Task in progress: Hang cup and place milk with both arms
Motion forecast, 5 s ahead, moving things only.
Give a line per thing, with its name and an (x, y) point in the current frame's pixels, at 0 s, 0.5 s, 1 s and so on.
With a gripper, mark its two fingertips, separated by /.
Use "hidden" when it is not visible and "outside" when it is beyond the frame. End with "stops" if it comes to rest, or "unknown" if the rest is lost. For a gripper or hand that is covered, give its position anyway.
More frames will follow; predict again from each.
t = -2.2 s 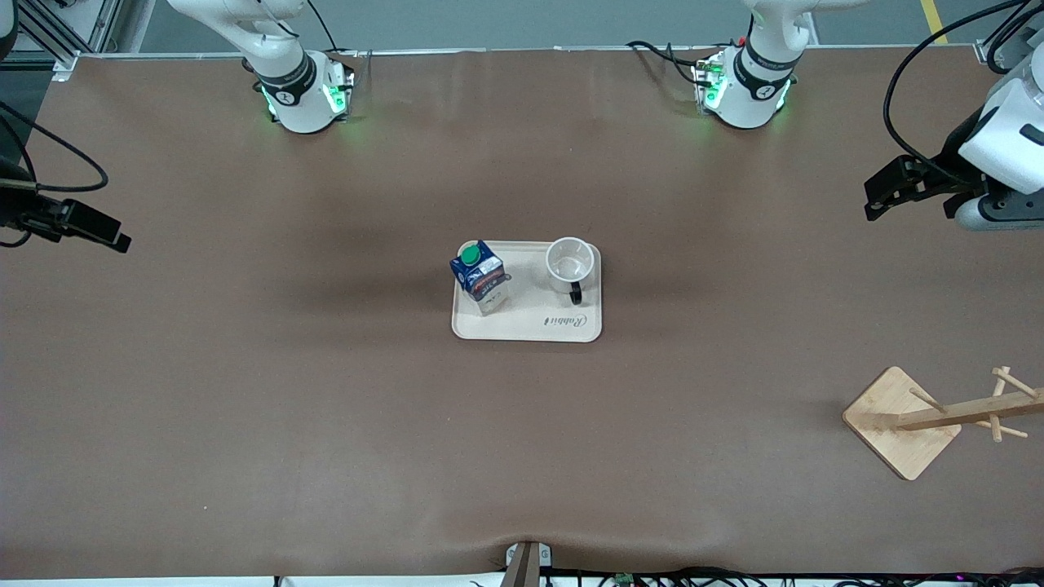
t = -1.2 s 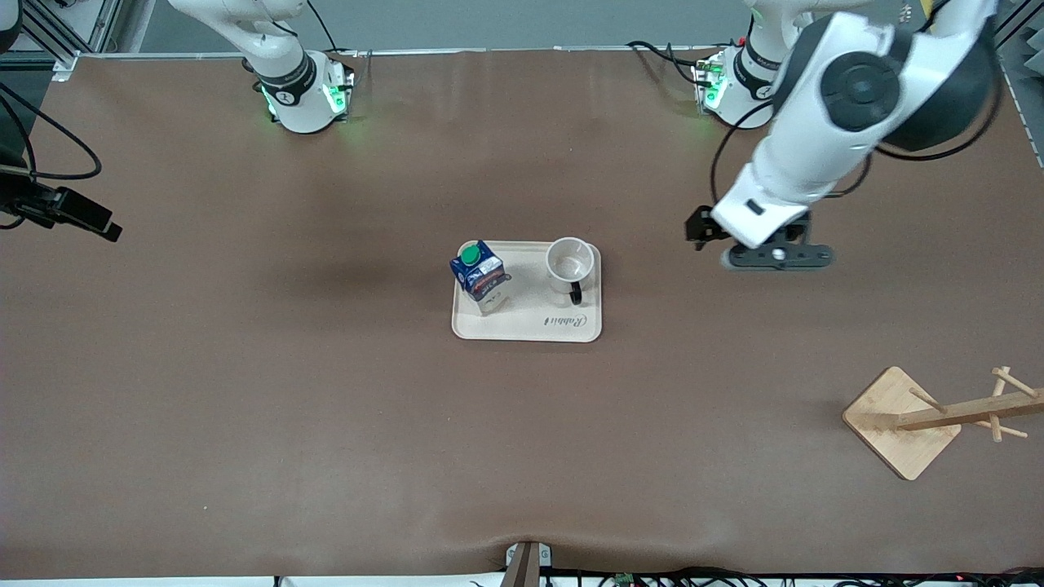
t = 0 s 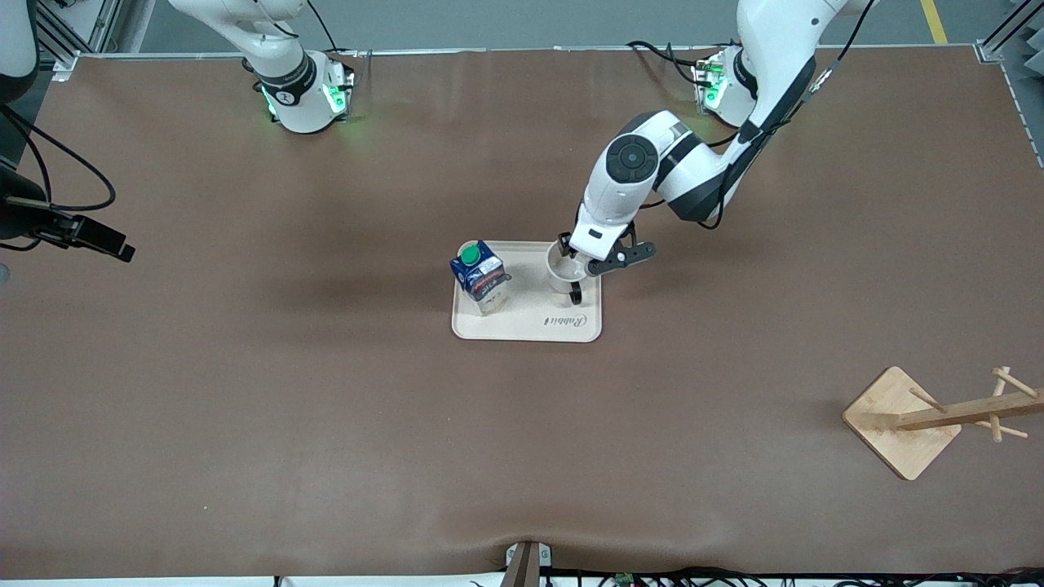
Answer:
white smiley mug: (569, 264) (567, 268) (562, 276) (623, 300) (753, 325) (877, 329) (953, 323) (969, 327) (983, 332) (996, 336) (995, 351)
robot's left gripper: (572, 253)/(602, 243) (575, 254)/(584, 251) (579, 265)/(582, 264) (638, 278)/(641, 277) (779, 311)/(783, 310) (915, 318)/(919, 318) (992, 317)/(996, 317) (1002, 321)/(1006, 322) (1018, 328)/(1022, 328) (1034, 331)/(1038, 332) (1036, 332)/outside
robot's right gripper: (72, 243)/(129, 256) (76, 247)/(134, 257) (125, 264)/(182, 270) (182, 272)/(238, 273) (298, 278)/(350, 270) (412, 277)/(462, 277) (455, 261)/(504, 263) (446, 267)/(493, 276) (447, 255)/(488, 279) (452, 250)/(487, 279) (463, 258)/(484, 277)

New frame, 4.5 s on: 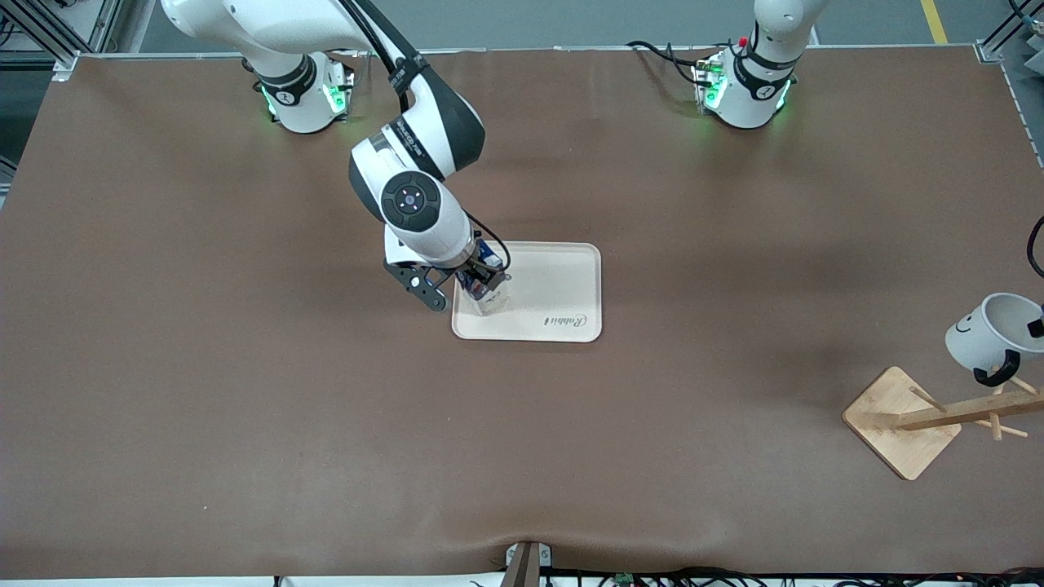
white smiley mug: (997, 336) (995, 352) (988, 365) (981, 377) (974, 389) (980, 375) (974, 388) stops
blue and white milk carton: (481, 276) (481, 276) (398, 287) (314, 299) (230, 311) (228, 300) stops
robot's left gripper: (1034, 331)/(1039, 332) (1035, 332)/outside (1016, 331)/outside (976, 326)/(1033, 328) (927, 307)/(984, 303) (926, 301)/(994, 302) (888, 237)/(961, 239) (883, 186)/(957, 186) (881, 163)/(954, 161) (886, 170)/(959, 167) (888, 171)/(961, 167)
robot's right gripper: (453, 250)/(487, 279) (462, 258)/(483, 276) (346, 286)/(373, 295) (232, 326)/(261, 327) (196, 308)/(222, 310) (196, 290)/(223, 292) (178, 288)/(224, 291) (133, 294)/(185, 298) (49, 277)/(114, 281) (29, 209)/(95, 213) (52, 202)/(112, 206)

